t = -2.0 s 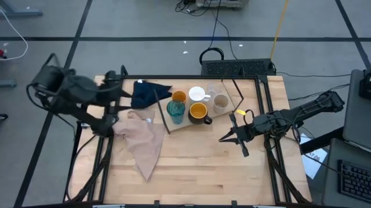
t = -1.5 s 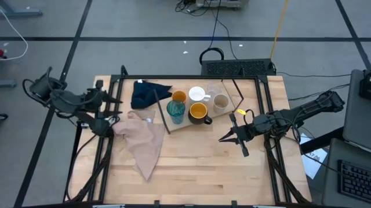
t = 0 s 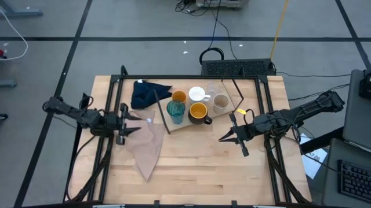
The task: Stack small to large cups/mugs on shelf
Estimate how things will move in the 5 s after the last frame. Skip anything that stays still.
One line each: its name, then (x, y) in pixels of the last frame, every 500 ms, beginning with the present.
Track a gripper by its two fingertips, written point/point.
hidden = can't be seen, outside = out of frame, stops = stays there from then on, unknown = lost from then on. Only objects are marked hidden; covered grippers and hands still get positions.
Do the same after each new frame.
robot's right gripper: (219, 141)/(219, 140) (219, 141)/(219, 140) (219, 141)/(219, 140) (219, 141)/(219, 140) (219, 140)/(219, 140) (218, 135)/(218, 135) (242, 134)/(241, 134) (249, 148)/(249, 147) (241, 146)/(241, 146) (233, 124)/(233, 124) (232, 118)/(232, 118)

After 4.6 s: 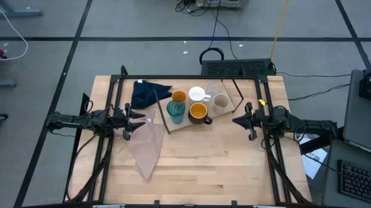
robot's left gripper: (145, 116)/(145, 123) (146, 118)/(145, 124) (146, 118)/(145, 124) (147, 121)/(146, 127) (147, 125)/(147, 125) (147, 123)/(147, 123) stops

